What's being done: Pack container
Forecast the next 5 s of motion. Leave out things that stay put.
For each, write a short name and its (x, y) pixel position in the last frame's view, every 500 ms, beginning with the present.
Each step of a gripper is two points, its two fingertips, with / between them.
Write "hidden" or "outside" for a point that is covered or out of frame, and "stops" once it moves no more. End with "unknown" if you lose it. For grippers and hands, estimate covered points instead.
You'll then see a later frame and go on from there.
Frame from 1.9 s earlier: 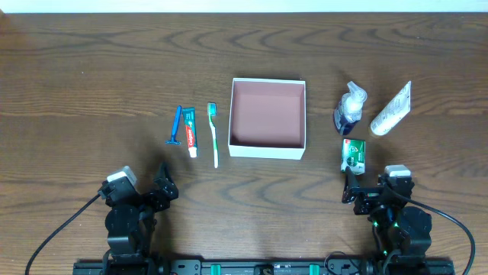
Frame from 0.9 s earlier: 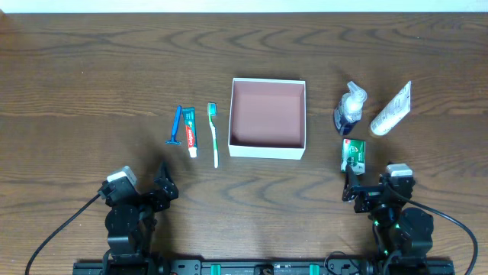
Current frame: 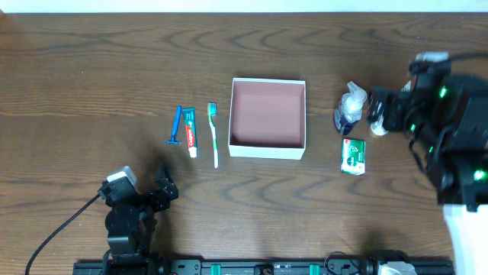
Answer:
white lotion tube: (392, 112) (392, 112) (392, 112) (391, 112) (401, 90) (342, 62) (291, 82) (284, 86) (281, 85) stops
robot's right gripper: (369, 88)/(416, 89) (393, 64)/(437, 75) (395, 80)/(418, 87) (404, 96)/(405, 96) (425, 80)/(425, 80) (351, 47)/(351, 47) (295, 62)/(295, 62) (287, 68)/(288, 68) (272, 62)/(296, 62) (324, 48)/(366, 51) (346, 72)/(382, 78)

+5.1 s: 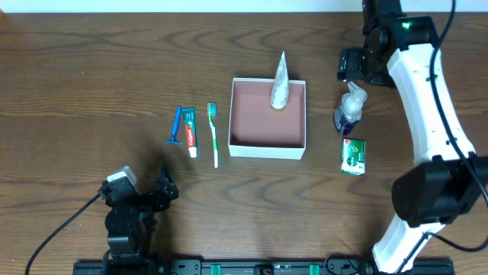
blue soap pump bottle: (349, 109) (349, 109) (348, 110) (349, 111) (350, 112) (335, 86) (269, 84) (258, 93) (268, 115) (271, 124) (271, 124)
robot's right gripper: (345, 75)/(379, 80) (337, 91)/(368, 95) (339, 99)/(361, 102) (345, 103)/(362, 106) (347, 103)/(362, 106) (335, 84)/(353, 84) (269, 83)/(286, 81) (252, 91)/(267, 89) (244, 91)/(259, 89) (245, 98)/(262, 95) (255, 110)/(282, 100)

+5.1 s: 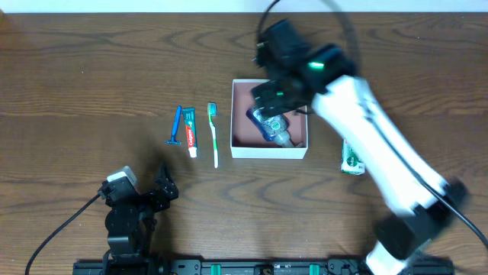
green soap bar pack: (353, 157) (353, 157) (353, 157) (353, 157) (353, 157) (353, 157) (350, 150) (305, 119) (290, 126) (287, 130) (286, 132)
robot's right gripper: (263, 104)/(293, 95) (346, 99)/(383, 105) (338, 151)/(375, 159) (338, 153)/(370, 164) (341, 156)/(369, 164) (345, 160)/(362, 165) (347, 149)/(365, 154) (293, 124)/(313, 122) (281, 130)/(299, 128) (277, 125)/(305, 122) (346, 104)/(387, 115)

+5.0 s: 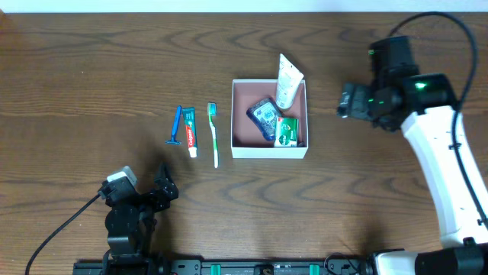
blue razor: (175, 127) (175, 127) (175, 127) (175, 127) (175, 127) (175, 127) (175, 127) (179, 127) (182, 127) (181, 126) (178, 109)
robot's left gripper: (132, 171)/(167, 161) (135, 172)/(168, 161) (133, 159)/(169, 149) (142, 110)/(179, 109) (157, 116)/(186, 121) (166, 123)/(184, 126) (170, 123)/(181, 125) (176, 123)/(184, 125) (180, 124)/(187, 126) (182, 124)/(185, 125) (178, 111)/(181, 112)
robot's right gripper: (346, 104)/(387, 115) (383, 101)/(417, 125) stops

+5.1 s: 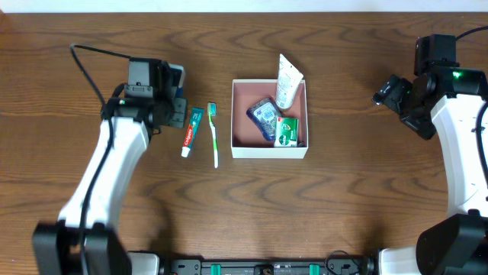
blue razor: (177, 103) (222, 112) (244, 120) (245, 122) (245, 122) (245, 122) (245, 122) (244, 122) (242, 123) stops
Colgate toothpaste tube: (192, 131) hidden hidden (192, 131) (191, 132) (192, 133) (191, 125) (196, 107) (229, 114) (243, 118) (243, 122)
robot's left gripper: (180, 101)/(183, 102) (241, 104)/(243, 105) (235, 101)/(248, 106) (178, 116)/(194, 117) (186, 130)/(199, 135) (188, 135)/(197, 138) (188, 131)/(194, 133) (207, 108)/(213, 110) (249, 107)/(264, 113) (207, 109)/(235, 115) (195, 127)/(220, 130)

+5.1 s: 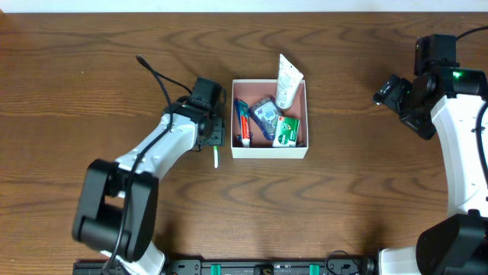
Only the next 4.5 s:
green and white toothbrush: (213, 134) (213, 134) (214, 134) (225, 123) (236, 113) (244, 106) (241, 115) stops
robot's left gripper: (198, 130)/(221, 132) (204, 131)/(223, 133) (210, 131)/(219, 132) (214, 131)/(215, 131) (209, 96)/(210, 96) (252, 100)/(253, 100) (227, 96)/(251, 98) (136, 100)/(173, 88) (133, 111)/(170, 99) (115, 100)/(157, 89)

